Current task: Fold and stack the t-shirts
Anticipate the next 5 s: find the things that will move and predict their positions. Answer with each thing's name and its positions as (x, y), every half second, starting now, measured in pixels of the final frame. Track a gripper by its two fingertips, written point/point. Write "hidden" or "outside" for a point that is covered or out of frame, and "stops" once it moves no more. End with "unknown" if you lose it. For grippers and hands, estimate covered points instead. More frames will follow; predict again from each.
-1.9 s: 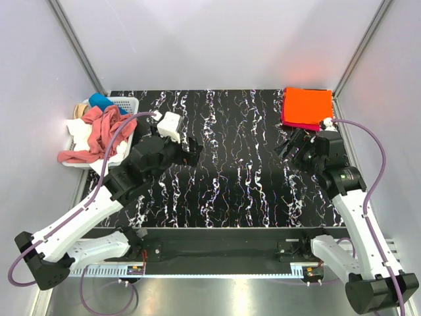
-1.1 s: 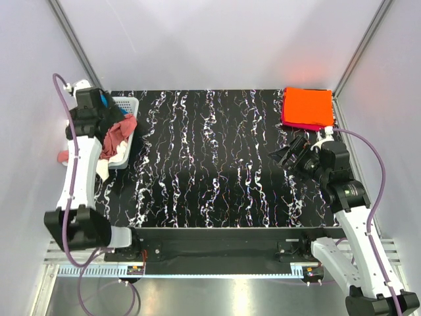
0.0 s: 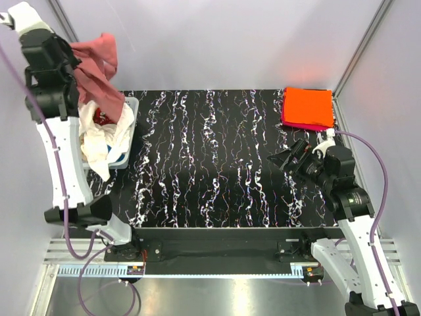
salmon pink t-shirt: (95, 74) (175, 93) (240, 133) (244, 188) (244, 188) (244, 188) (232, 185) (225, 182) stops
robot's left gripper: (60, 51)/(60, 51) (127, 47)/(127, 47) (194, 123)/(198, 123) (210, 177)/(223, 184) (242, 201)/(250, 214) (237, 203)/(239, 205) (192, 160)/(192, 160) (229, 166)/(236, 170) (257, 214)/(263, 224) (266, 219)/(272, 229) (268, 220)/(273, 231)
robot's right gripper: (268, 158)/(282, 167) (269, 156)/(283, 166) (275, 156)/(289, 166) (278, 171)/(292, 187) (296, 172)/(308, 190) (296, 173)/(307, 192) (294, 174)/(305, 192) (293, 174)/(304, 191) (292, 174)/(303, 191) (292, 175)/(304, 192) (298, 170)/(309, 188)

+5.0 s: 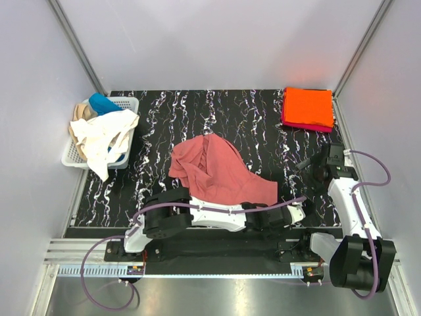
salmon pink t-shirt: (224, 182) (222, 180) (195, 168) (181, 172) (182, 173) (225, 158) (237, 165) (234, 173) stops
robot's left gripper: (268, 220)/(273, 231) (269, 220)/(269, 220) (182, 147)/(182, 147) (141, 154)/(141, 154) (146, 155)/(146, 155) (167, 126)/(167, 126) (163, 169)/(163, 169) (168, 176)/(168, 176) stops
robot's right gripper: (299, 170)/(309, 188) (301, 170)/(312, 187) (268, 161)/(280, 174) (226, 150)/(237, 162) (212, 146)/(213, 146) (270, 99)/(270, 99) (274, 168)/(285, 175) (281, 178)/(287, 187) (264, 169)/(272, 177) (257, 176)/(265, 182) (254, 180)/(262, 184)

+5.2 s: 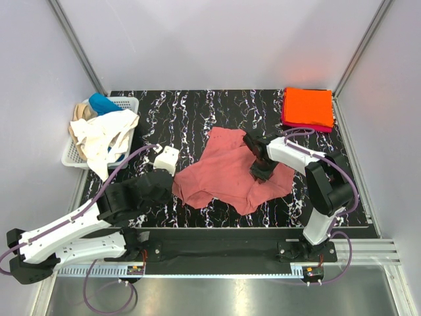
salmon pink t-shirt: (234, 173) (234, 173) (232, 172) (223, 154) (222, 151) (207, 178) (189, 184) (208, 186) (228, 178) (225, 177) (215, 179)
robot's left gripper: (170, 176)/(170, 176) (170, 176)/(170, 176) (170, 175)/(170, 175) (149, 110)/(149, 110) (75, 100)/(75, 100) (89, 112)/(89, 112) (55, 124)/(55, 124) (33, 106)/(33, 106) (180, 82)/(180, 82) (154, 57)/(154, 57) (75, 93)/(75, 93)
robot's right gripper: (257, 180)/(261, 182) (257, 180)/(262, 183) (258, 185)/(258, 185) (290, 112)/(290, 112) (381, 115)/(381, 115) (349, 106)/(349, 106) (385, 144)/(385, 144) (363, 111)/(363, 111) (294, 100)/(294, 100) (302, 82)/(302, 82) (344, 119)/(344, 119)

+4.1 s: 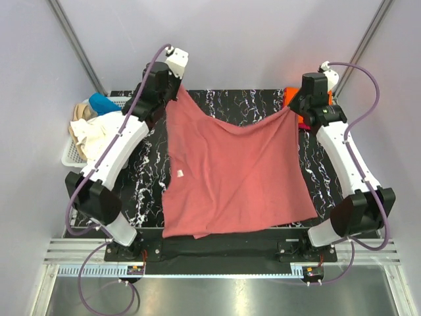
salmon pink t-shirt: (232, 175) (222, 177) (212, 179) (203, 181) (213, 180) (224, 178) (234, 176) (237, 176) (239, 180) (242, 187) (244, 188)
robot's left gripper: (172, 82)/(172, 82) (122, 62)/(122, 62) (59, 106)/(59, 106) (85, 35)/(85, 35) (175, 102)/(175, 102) (173, 97)/(173, 97) (181, 87)/(181, 87) (179, 100)/(179, 100) (178, 112)/(178, 112) (174, 153)/(174, 153) (180, 170)/(180, 170)
robot's right gripper: (294, 102)/(294, 102) (318, 85)/(318, 85) (352, 126)/(352, 126) (337, 71)/(337, 71) (291, 118)/(291, 118) (289, 112)/(289, 112) (288, 104)/(288, 104) (301, 106)/(301, 106) (304, 115)/(304, 115) (310, 128)/(310, 128) (309, 138)/(309, 138)

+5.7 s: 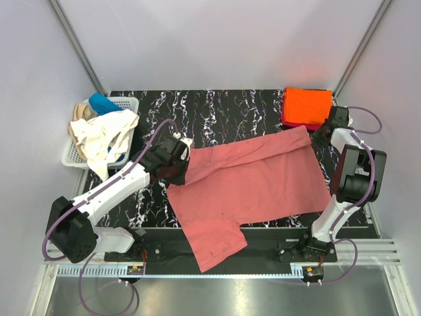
salmon pink t-shirt: (245, 189) (245, 190) (245, 190) (245, 190) (245, 190) (244, 189) (243, 188) (243, 188) (242, 187) (239, 182) (237, 181)
robot's left gripper: (184, 182)/(184, 182) (187, 190)/(187, 190) (198, 197)/(198, 197) (193, 183)/(202, 186) (169, 160)/(173, 160) (164, 162)/(168, 162) (165, 149)/(169, 149) (173, 153)/(177, 152) (175, 150)/(178, 149) (175, 147)/(179, 146) (176, 139)/(180, 139)
robot's right gripper: (314, 142)/(314, 142) (313, 146)/(316, 149) (314, 144)/(317, 148) (306, 139)/(310, 143) (239, 152)/(244, 154) (208, 157)/(213, 157) (201, 165)/(206, 163) (201, 166)/(204, 165) (213, 173)/(213, 173) (226, 186)/(228, 185) (229, 178)/(233, 178)

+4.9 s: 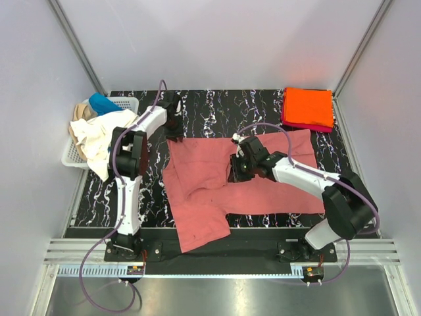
robot's left gripper: (176, 141)/(180, 140) (171, 128)/(177, 127) (177, 145)/(182, 144) (177, 147)/(182, 146) (177, 146)/(181, 145) (177, 138)/(183, 138) (177, 126)/(183, 125) (169, 142)/(177, 141) (167, 138)/(170, 138) (163, 133)/(163, 133) (178, 121)/(178, 121)
robot's right gripper: (229, 181)/(232, 180) (221, 181)/(226, 184) (224, 183)/(228, 186) (225, 183)/(229, 186) (230, 184)/(230, 184) (237, 182)/(238, 183) (272, 151)/(275, 153) (294, 150)/(297, 153) (305, 161)/(308, 165) (310, 159)/(312, 162) (313, 146)/(316, 150)

